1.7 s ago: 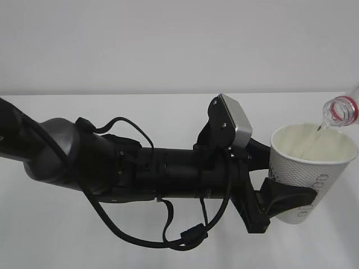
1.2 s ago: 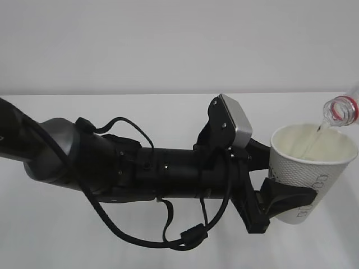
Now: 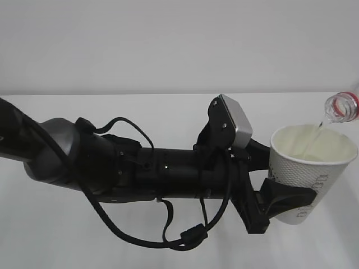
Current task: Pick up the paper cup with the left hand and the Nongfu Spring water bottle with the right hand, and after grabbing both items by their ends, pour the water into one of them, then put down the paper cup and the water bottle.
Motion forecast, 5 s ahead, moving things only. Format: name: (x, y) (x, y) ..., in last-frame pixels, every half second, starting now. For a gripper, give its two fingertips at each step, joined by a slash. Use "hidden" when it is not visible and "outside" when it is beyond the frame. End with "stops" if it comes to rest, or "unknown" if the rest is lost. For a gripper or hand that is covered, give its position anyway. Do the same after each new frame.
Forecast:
clear water bottle with red label: (344, 105) (344, 106) (343, 107) (343, 107) (343, 107) (344, 106) (344, 105) (346, 97) (350, 80) (355, 62) hidden

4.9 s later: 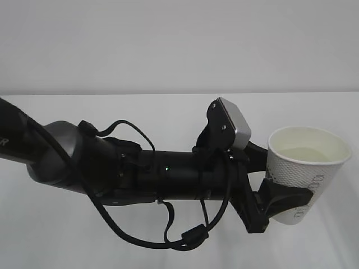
clear water bottle with red label: hidden hidden hidden hidden (355, 131) (351, 120) (349, 121) (347, 124) (346, 125) (344, 134) (343, 144)
robot's right gripper: outside outside outside outside (357, 100)/outside (341, 111)/outside (327, 122)/(354, 121) (321, 125)/(347, 125) (316, 124)/(342, 123) (317, 136)/(343, 135) (320, 148)/(347, 147)

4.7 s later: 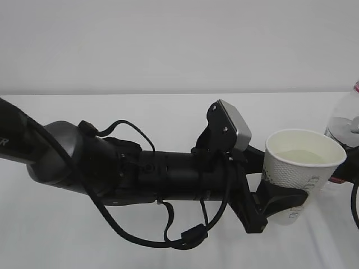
white paper cup: (300, 174) (300, 174) (300, 174) (300, 174) (300, 174) (300, 174) (300, 174) (298, 170) (290, 158) (270, 144) (250, 132)
clear water bottle with red label: (343, 140) (343, 147) (342, 146) (341, 145) stops
robot's left gripper: (289, 168)/(308, 195) (289, 168)/(308, 195) (289, 168)/(308, 195) (289, 168)/(308, 195) (289, 168)/(308, 195) (289, 168)/(308, 195) (289, 168)/(308, 195) (285, 160)/(307, 184) (281, 153)/(304, 174) (259, 137)/(278, 155) (243, 127)/(261, 143)
robot's right gripper: (320, 144)/(346, 143) (320, 148)/(348, 147) (317, 146)/(351, 146) (315, 145)/(350, 144) (313, 145)/(346, 144) (311, 153)/(349, 151) (320, 165)/outside (335, 149)/outside (355, 119)/outside (356, 118)/outside (353, 125)/outside

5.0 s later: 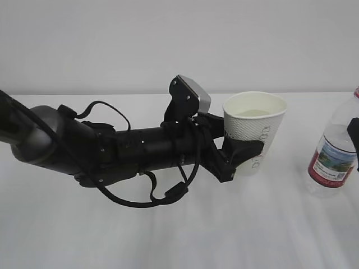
white paper cup: (252, 132) (222, 130) (190, 126) (167, 127) (146, 115) (122, 107) (109, 119) (102, 123) (98, 125) (97, 127) (96, 130)
robot's left gripper: (244, 127)/(262, 144) (214, 126)/(230, 140) (183, 121)/(198, 132) (160, 124)/(177, 132) (140, 112)/(158, 119) (116, 108)/(136, 110) (101, 118)/(122, 119) (90, 126)/(111, 127) (90, 127)/(111, 127) (90, 128)/(111, 128) (88, 132)/(110, 132)
robot's right gripper: (353, 124)/outside (352, 125)/outside (352, 126)/outside (351, 131)/outside stops

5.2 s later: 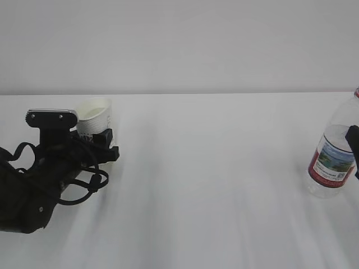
robot's left gripper: (89, 132)/(110, 132) (91, 131)/(114, 132) (90, 132)/(118, 134) (84, 143)/(116, 142) (75, 158)/(108, 157) (74, 165)/(106, 164) (81, 161)/(108, 161) (69, 156)/(97, 158) (65, 126)/(91, 127) (46, 95)/(72, 94) outside/(24, 35)
robot's right gripper: (351, 132)/outside (351, 132)/outside (351, 132)/outside (351, 132)/outside (351, 132)/outside (351, 132)/outside (353, 120)/outside (349, 120)/outside (358, 108)/outside outside outside

